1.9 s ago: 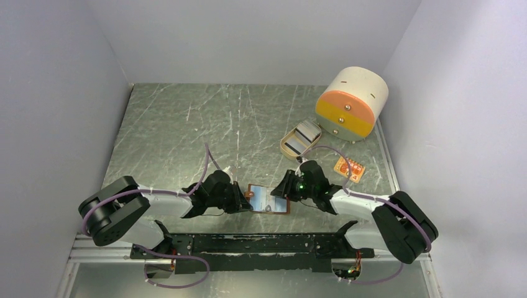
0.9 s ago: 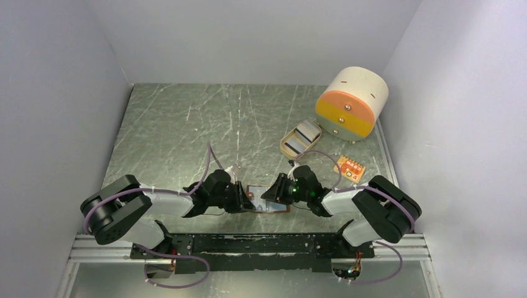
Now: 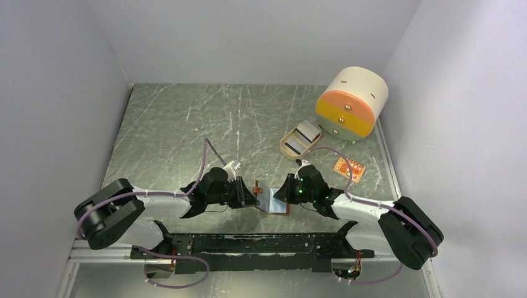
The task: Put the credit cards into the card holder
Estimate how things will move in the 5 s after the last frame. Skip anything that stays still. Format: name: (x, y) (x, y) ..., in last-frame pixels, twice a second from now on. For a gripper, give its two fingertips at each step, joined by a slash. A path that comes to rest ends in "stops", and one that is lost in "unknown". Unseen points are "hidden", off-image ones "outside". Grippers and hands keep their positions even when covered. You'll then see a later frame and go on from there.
brown leather card holder: (272, 199) (274, 199) (276, 199) (279, 199) (283, 196) (282, 199) (271, 195) (272, 195) (269, 195) stops
pale printed credit card: (263, 198) (265, 199) hidden hidden hidden (273, 198) hidden hidden hidden hidden hidden
robot's left gripper: (258, 202)/(259, 202) (261, 202)/(262, 202) (264, 204)/(265, 203) (268, 203)/(268, 203) (270, 201)/(270, 201) (265, 205)/(265, 205) (260, 200)/(260, 200) (266, 201)/(266, 201) (254, 203)/(255, 203) (242, 206)/(248, 204) (249, 201)/(255, 199)
robot's right gripper: (274, 195)/(277, 196) (272, 195)/(274, 195) (272, 195)/(273, 196) (271, 195)/(274, 196) (276, 192)/(282, 193) (282, 194)/(288, 195) (280, 198)/(282, 198) (280, 197)/(284, 197) (276, 189)/(282, 189) (266, 196)/(271, 196) (258, 197)/(263, 197)

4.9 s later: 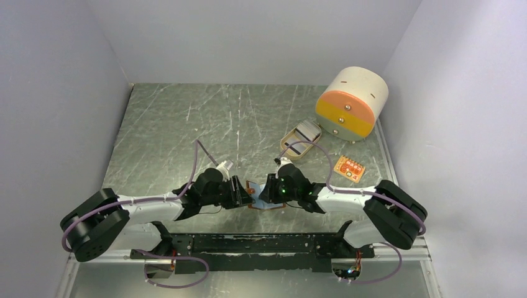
grey credit card with black stripe: (296, 145) (296, 145) (296, 145) hidden hidden hidden hidden hidden (282, 152) (275, 169) (271, 192)
robot's right gripper: (259, 197)/(264, 196) (257, 196)/(262, 195) (265, 160)/(277, 158) (293, 137)/(307, 130) (303, 139)/(316, 130) (306, 137)/(314, 131) (307, 133)/(312, 129) (303, 132)/(303, 132) (291, 144)/(291, 144) (272, 177)/(272, 177) (271, 196)/(272, 196)

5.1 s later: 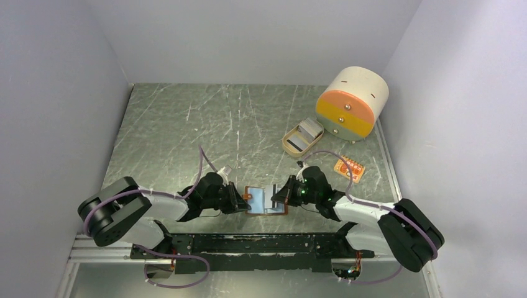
grey credit card with black stripe: (271, 196) (271, 197) (272, 195) (270, 198) (267, 200) (265, 201) (264, 201) (261, 200) (258, 200) stops
robot's right gripper: (272, 198)/(272, 198) (271, 199)/(271, 199) (272, 197)/(272, 197) (270, 200)/(270, 200) (268, 203)/(268, 203) (265, 204)/(266, 204) (265, 201)/(269, 202) (268, 200)/(273, 201) (261, 201)/(265, 202) (256, 199)/(261, 199) (258, 196)/(264, 197)

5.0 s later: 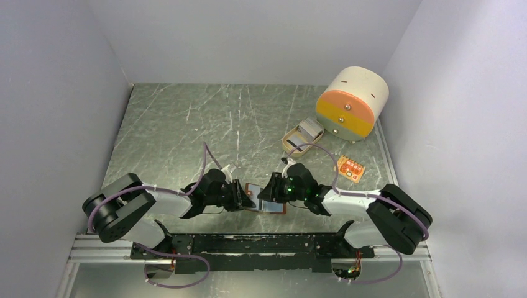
brown leather card holder: (266, 199) (263, 198) (261, 199) (262, 199) (263, 198) (266, 188) (270, 184) (273, 190) (274, 193) stops
grey credit card with black stripe: (257, 198) (253, 197) (251, 196) (253, 196) (255, 195) (258, 185) (262, 183) (264, 190) (266, 194) stops
robot's left gripper: (252, 206)/(255, 205) (252, 207)/(255, 206) (252, 208)/(255, 207) (249, 205)/(251, 204) (253, 202)/(253, 202) (257, 193)/(257, 193) (260, 189)/(260, 189) (261, 199)/(263, 198) (252, 196)/(259, 194) (256, 191)/(266, 190) (255, 194)/(263, 194)
robot's right gripper: (258, 196)/(264, 197) (253, 196)/(259, 197) (249, 196)/(254, 197) (258, 193)/(265, 194) (272, 195)/(282, 200) (280, 189)/(286, 198) (279, 185)/(282, 192) (281, 196)/(283, 197) (284, 198)/(286, 198) stops

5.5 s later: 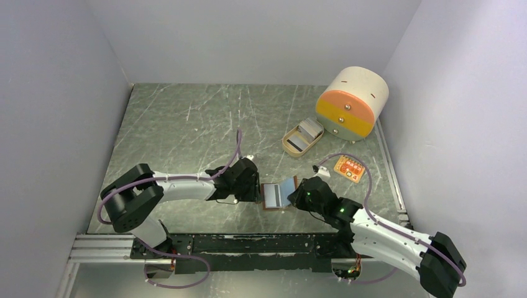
robot's right gripper: (289, 197)/(291, 197) (285, 194)/(293, 196) (276, 191)/(284, 192) (271, 192)/(279, 192) (266, 192)/(274, 193) (274, 190)/(278, 190) (269, 186)/(277, 185) (290, 185)/(292, 186) (277, 195)/(279, 195) stops

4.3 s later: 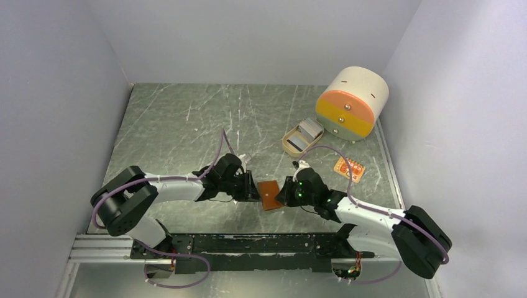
robot's left gripper: (258, 199)/(261, 199) (258, 199)/(262, 198) (259, 197)/(262, 196) (254, 196)/(259, 195) (249, 200)/(251, 200) (253, 197)/(255, 197) (254, 195)/(256, 195) (254, 196)/(256, 195) (255, 195)/(257, 195) (256, 192)/(258, 192) (257, 184)/(259, 183)
robot's right gripper: (275, 198)/(277, 198) (274, 196)/(276, 196) (271, 196)/(273, 196) (271, 196)/(273, 195) (271, 195)/(272, 195) (269, 195)/(272, 195) (264, 193)/(268, 194) (262, 194)/(265, 195) stops

